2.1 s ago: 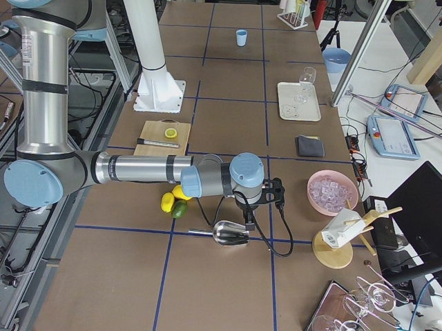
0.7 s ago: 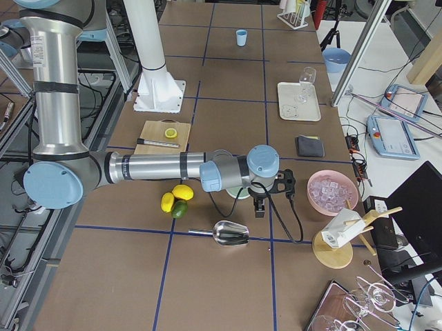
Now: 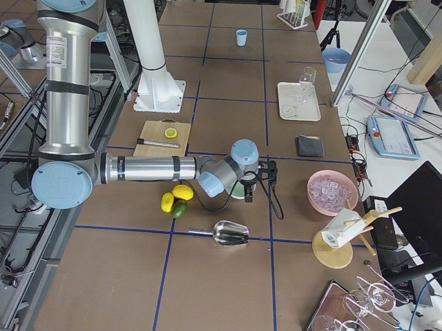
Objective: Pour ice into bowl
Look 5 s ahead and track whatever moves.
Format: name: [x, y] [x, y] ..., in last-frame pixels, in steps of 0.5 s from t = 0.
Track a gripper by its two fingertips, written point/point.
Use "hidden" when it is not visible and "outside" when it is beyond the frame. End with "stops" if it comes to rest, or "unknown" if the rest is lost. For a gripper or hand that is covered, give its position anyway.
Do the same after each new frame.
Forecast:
pale green bowl: [238, 186] [238, 186] [238, 186] [238, 181] [238, 176] [238, 172] hidden [253, 101] [250, 95] [244, 84] [239, 78]
robot's left gripper: outside outside/[251, 5] outside/[252, 6] outside/[252, 6] [251, 5]/[249, 12] [243, 16]/[241, 22] [235, 24]/[234, 30] [233, 30]/[233, 36] [237, 30]/[237, 37] [239, 33]/[239, 39] [239, 37]/[240, 44]
robot's right gripper: [250, 178]/[249, 198] [239, 187]/[239, 207] [237, 188]/[237, 207] [237, 191]/[237, 203] [235, 192]/[235, 193] [237, 173]/[237, 174] [245, 144]/[245, 145] [247, 118]/[247, 119] [244, 101]/[244, 102] [237, 90]/[237, 91] [233, 85]/[233, 86]

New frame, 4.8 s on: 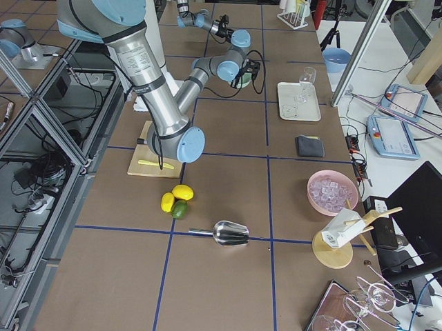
pale green bowl: [241, 79] [238, 78] stops
light blue cup: [241, 37] [241, 37] [241, 37] [242, 37] [243, 37] [245, 35] [251, 29] [253, 27] [253, 26] [253, 26] [251, 29]
robot's left gripper: [239, 36]/[240, 43] [240, 37]/[240, 43] [241, 35]/[241, 42] [242, 36]/[242, 42] [243, 35]/[244, 41] [247, 35]/[247, 40] [255, 28]/[254, 33] stops
robot's right gripper: [235, 87]/[235, 88] [231, 85]/[231, 85] [229, 85]/[229, 86] [229, 85]/[229, 86] [229, 85]/[228, 86] [228, 85]/[228, 86] [227, 84]/[227, 85] [233, 82]/[233, 83] [233, 81]/[233, 82] [235, 70]/[233, 80] [240, 68]/[236, 81]

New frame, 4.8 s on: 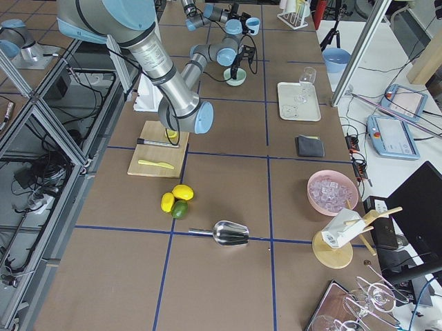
light blue cup: [253, 26] [249, 33] [246, 41] [243, 47] hidden hidden hidden hidden hidden hidden [233, 41]
robot's left gripper: [257, 24]/[255, 32] [256, 31]/[253, 39] [251, 40]/[248, 49] [247, 45]/[244, 56] [245, 47]/[242, 58] [245, 47]/[242, 55] [245, 46]/[243, 52] [245, 47]/[243, 52] [245, 44]/[243, 50] [244, 43]/[240, 51] [241, 38]/[236, 48]
robot's right gripper: [238, 66]/[235, 79] [242, 73]/[238, 86] [243, 82]/[240, 96] [243, 85]/[240, 99] stops

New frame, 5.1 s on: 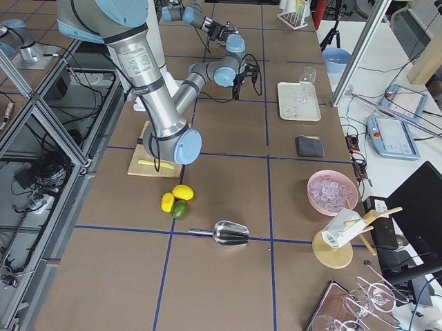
pale green bowl: [235, 77] [235, 77] [235, 77] [235, 77] [235, 77] [237, 73] [241, 69] [244, 76] [244, 86] [245, 91] [243, 99]
light blue cup: [233, 41] [235, 36] [237, 30] [239, 25] [244, 17] [246, 18] [247, 22] [245, 28] [242, 34] stops
robot's left gripper: [241, 37]/[236, 47] [240, 34]/[235, 44] [242, 28]/[238, 37] [243, 22]/[240, 30] [248, 14]/[246, 22] [249, 14]/[247, 21] [250, 20]/[249, 26] [247, 28]/[247, 33] [244, 33]/[244, 38] stops
robot's right gripper: [240, 85]/[237, 99] [238, 80]/[235, 94] [237, 77]/[234, 89] [237, 75]/[234, 86] [234, 77]/[232, 88] [231, 83]/[230, 86] [238, 78]/[238, 79] [242, 86]/[242, 87] [242, 97]/[242, 97] [244, 102]/[244, 103] [244, 105]/[244, 106]

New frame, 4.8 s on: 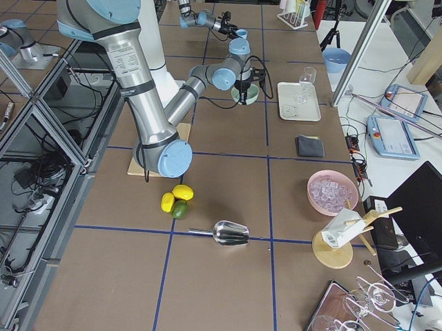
pale green bowl: [245, 93] [240, 106] [234, 119] [230, 136] [228, 159] [229, 167] [231, 172] [232, 178] [233, 179] [233, 179] hidden
robot's left gripper: [243, 32]/[243, 39] [243, 26]/[243, 33] [248, 17]/[247, 25] [255, 9]/[254, 19] [262, 6]/[260, 17] [262, 5]/[261, 16] [261, 6]/[259, 17] outside/[260, 11] outside outside outside
robot's right gripper: [244, 103]/[244, 104] [242, 108]/[242, 108] [235, 121]/[235, 121] [231, 148]/[231, 149] [228, 172]/[228, 173] [228, 182]/[228, 183] [236, 183]/[236, 189] [243, 181]/[246, 199] [242, 186]/[248, 206] [235, 191]/[239, 214] [231, 195]/[234, 219]

